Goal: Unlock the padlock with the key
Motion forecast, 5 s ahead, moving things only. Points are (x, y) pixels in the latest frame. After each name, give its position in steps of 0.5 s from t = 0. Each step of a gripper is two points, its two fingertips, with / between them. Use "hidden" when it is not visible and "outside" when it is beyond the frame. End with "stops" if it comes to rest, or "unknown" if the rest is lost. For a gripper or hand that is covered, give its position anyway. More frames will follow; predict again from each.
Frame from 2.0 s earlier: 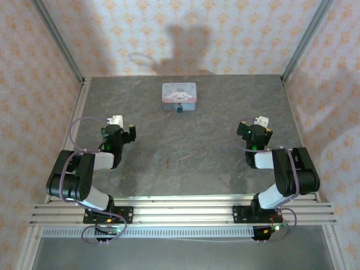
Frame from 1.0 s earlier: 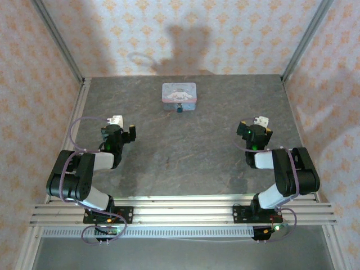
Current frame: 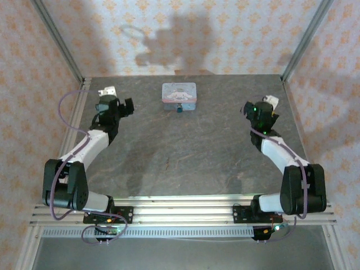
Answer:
blue and pink tin box: (179, 96) (179, 96) (179, 96) (166, 114) (157, 123) stops
small blue padlock: (179, 109) (179, 109) (179, 109) (170, 127) (161, 136) (161, 136) hidden hidden hidden hidden hidden
robot's left gripper: (106, 104)/(127, 100) (140, 84)/(156, 78) (156, 96)/(167, 91) (145, 119)/(156, 114) (132, 127)/(145, 122) (131, 147)/(145, 144) (156, 158)/(165, 157) (160, 159)/(167, 158) (165, 156)/(172, 156) (165, 155)/(171, 154) (166, 158)/(172, 157)
robot's right gripper: (250, 103)/(269, 112) (207, 82)/(222, 90) (190, 88)/(200, 94) (170, 105)/(181, 110) (165, 113)/(178, 119) (180, 117)/(194, 124) (182, 147)/(197, 153) stops

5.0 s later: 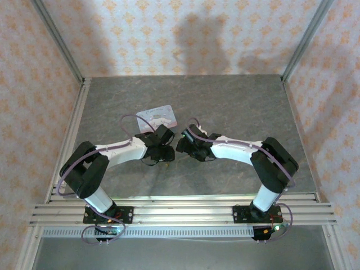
small key on ring: (167, 164) hidden hidden (182, 139) (180, 138) (180, 136) (179, 134) (179, 133) (178, 132) (178, 129) (171, 128)
robot's left gripper: (166, 158)/(172, 157) (169, 160)/(169, 160) (173, 146)/(173, 146) (183, 133)/(184, 133) (181, 136)/(181, 136) (180, 133)/(180, 133) (180, 131)/(180, 131) (179, 129)/(179, 129) (170, 123)/(174, 126) (160, 137)/(166, 139) (169, 129)/(171, 130)
robot's right gripper: (181, 148)/(196, 153) (181, 148)/(196, 153) (193, 129)/(205, 136) (186, 124)/(191, 124) (185, 125)/(187, 124) (183, 126)/(185, 126) (181, 129)/(181, 129) (180, 126)/(181, 126) (184, 125)/(184, 125) (179, 127)/(179, 127) (172, 124)/(173, 124)

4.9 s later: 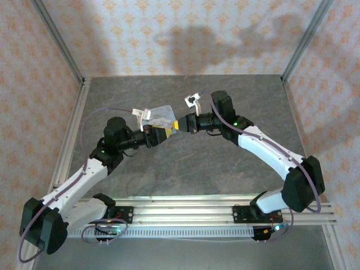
blue and pink tin box: (157, 123) (157, 123) (157, 123) (157, 123) (157, 122) (156, 122) (158, 120) (163, 119) (166, 122) (170, 122) (174, 122)
small key on ring: (172, 128) (170, 127) (170, 127) (152, 137) (144, 132) (135, 127) (137, 125) (145, 124) (147, 121) (149, 124) (154, 140)
robot's left gripper: (168, 129)/(171, 131) (169, 129)/(171, 130) (169, 129)/(169, 129) (150, 134)/(150, 134) (125, 138)/(125, 138) (127, 127)/(127, 127) (137, 123)/(137, 123) (143, 122)/(143, 122) (147, 122)/(147, 122) (143, 121)/(143, 121) (156, 140)/(156, 140)
robot's right gripper: (173, 125)/(173, 125) (172, 123)/(172, 123) (172, 122)/(172, 122) (175, 124)/(184, 124) (160, 141)/(170, 139) (160, 137)/(170, 136) (156, 135)/(166, 134) (160, 135)/(165, 134) (165, 138)/(168, 138) (167, 135)/(169, 136) (170, 133)/(172, 133)

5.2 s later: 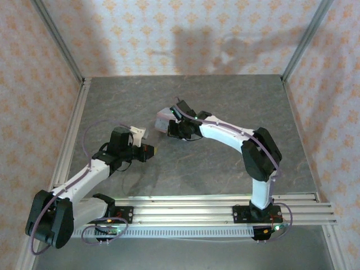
blue and pink tin box: (175, 123) (176, 124) (178, 126) (184, 126) (190, 126) (191, 126) (190, 125) (190, 124) (188, 124) (185, 126) (182, 128)
small key on ring: (157, 148) (158, 148) (158, 148) (158, 148) (157, 150) (157, 151) (157, 151) (157, 151) (158, 150) (166, 151) (169, 145)
robot's left gripper: (156, 149)/(156, 150) (156, 148)/(156, 148) (156, 149)/(156, 149) (155, 150)/(155, 150) (155, 150)/(155, 150) (154, 151)/(154, 151) (155, 152)/(155, 152) (155, 152)/(155, 152) (155, 152)/(156, 152) (165, 153)/(165, 153) (167, 146)/(167, 146)
robot's right gripper: (170, 133)/(172, 133) (171, 134)/(172, 134) (172, 135)/(173, 135) (184, 146)/(185, 146) (186, 144)/(193, 143) (184, 138)/(191, 138) (185, 139)/(192, 140) (186, 139)/(190, 139) (184, 138)/(187, 138) (180, 139)/(183, 140) (176, 141)/(179, 141)

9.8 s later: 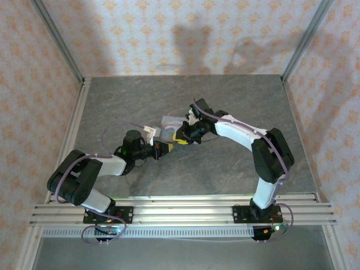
small key on ring: (174, 144) (174, 143) (175, 142) (176, 143) (175, 140) (170, 137) (167, 136) (171, 140) stops
robot's left gripper: (172, 146)/(172, 146) (172, 145)/(172, 145) (173, 144)/(173, 144) (174, 144)/(174, 144) (173, 141)/(173, 141) (165, 134)/(169, 135) (162, 139)/(165, 140) (167, 141)/(169, 141) (172, 142)/(172, 142) (171, 141)/(172, 141) (169, 139)/(171, 140)

